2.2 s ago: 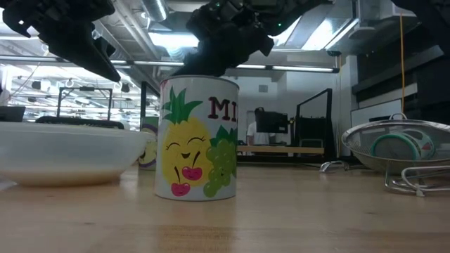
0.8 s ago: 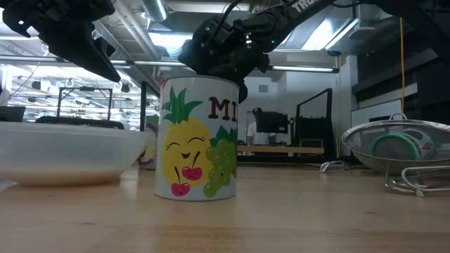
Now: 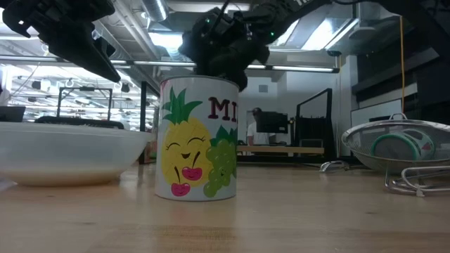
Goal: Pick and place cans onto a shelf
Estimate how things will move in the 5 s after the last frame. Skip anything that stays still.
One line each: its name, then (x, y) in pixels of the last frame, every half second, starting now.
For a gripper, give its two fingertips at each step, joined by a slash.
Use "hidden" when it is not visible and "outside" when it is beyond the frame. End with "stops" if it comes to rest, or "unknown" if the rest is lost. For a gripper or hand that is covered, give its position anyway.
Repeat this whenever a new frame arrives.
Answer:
small green and purple can: (169, 134) (167, 79) (181, 57) hidden hidden hidden hidden hidden hidden hidden hidden
robot's right gripper: (174, 110)/(174, 110) (173, 53)/(173, 53) (186, 31)/(186, 31) (195, 72)/(194, 72) (192, 93)/(192, 93) (193, 110)/(193, 110) (193, 110)/(193, 110) (192, 113)/(191, 114) (192, 113)/(191, 114) (191, 113)/(191, 114) (189, 111)/(188, 111)

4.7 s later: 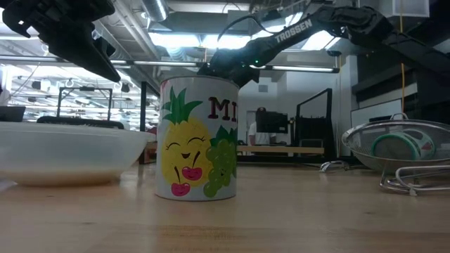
robot's left gripper: (118, 80)/(114, 78) (118, 80)/(114, 78) (118, 80)/(114, 78) (118, 80)/(114, 78) (116, 80)/(111, 77) (114, 79)/(110, 76) (117, 81)/(114, 73) (122, 55)/(119, 38) outside outside outside
robot's right gripper: (190, 112)/(190, 113) (189, 109)/(188, 109) (202, 67)/(201, 69) (248, 24)/(245, 28) (282, 19)/(276, 27) (314, 54)/(307, 62) (318, 57)/(309, 65) (313, 63)/(304, 71) stops

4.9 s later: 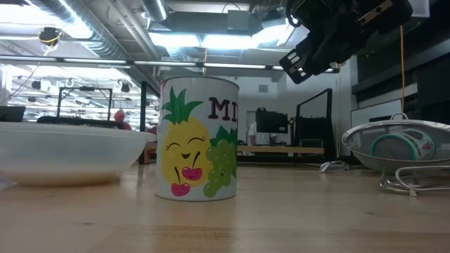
red and white can: hidden hidden hidden hidden hidden hidden (48, 56) (171, 74) (170, 105) (160, 132) (154, 144)
robot's left gripper: outside outside outside outside outside outside (39, 1)/(39, 0) (174, 62)/(174, 62) (152, 99)/(152, 99) (143, 128)/(143, 128) (140, 135)/(139, 135)

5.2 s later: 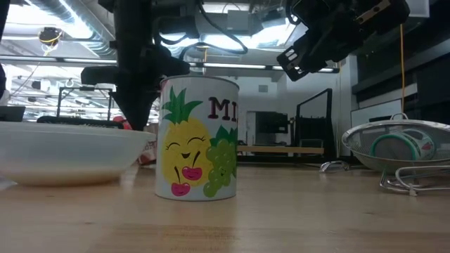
robot's left gripper: (141, 135)/(139, 135) (141, 135)/(139, 135) (142, 134)/(138, 135) (146, 134)/(142, 135) (145, 93)/(142, 93) (137, 73)/(134, 70) (142, 85)/(140, 83) stops
robot's right gripper: (310, 61)/(300, 68) (310, 61)/(300, 68) (310, 61)/(300, 68) (310, 61)/(300, 68) (310, 61)/(300, 67) (299, 51)/(289, 57) (250, 30)/(246, 35) (206, 23)/(206, 27) (162, 69)/(161, 72) (159, 101)/(159, 103) (159, 102)/(160, 106)

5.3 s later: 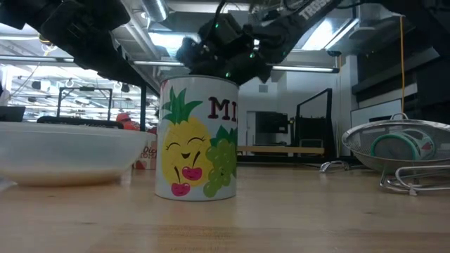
red and white can: (150, 148) (150, 148) (152, 147) (156, 146) (158, 144) (160, 141) (169, 131) hidden (223, 89) (224, 97) (226, 108)
robot's right gripper: (157, 116)/(157, 117) (157, 137)/(157, 137) (158, 139)/(158, 139) (159, 143)/(159, 143) (159, 143)/(159, 143) (163, 130)/(163, 130) (178, 98)/(178, 98) (201, 94)/(201, 94) (220, 70)/(220, 70) (235, 82)/(235, 82) (227, 95)/(227, 95)

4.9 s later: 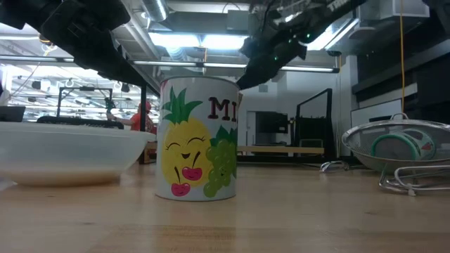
robot's right gripper: (230, 91)/(230, 91) (219, 108)/(219, 108) (224, 119)/(224, 119) (224, 124)/(224, 124) (224, 125)/(224, 125) (224, 124)/(223, 125) (224, 123)/(223, 124) (226, 93)/(224, 96) (252, 66)/(248, 73) (275, 32)/(269, 42) (307, 42)/(300, 52)

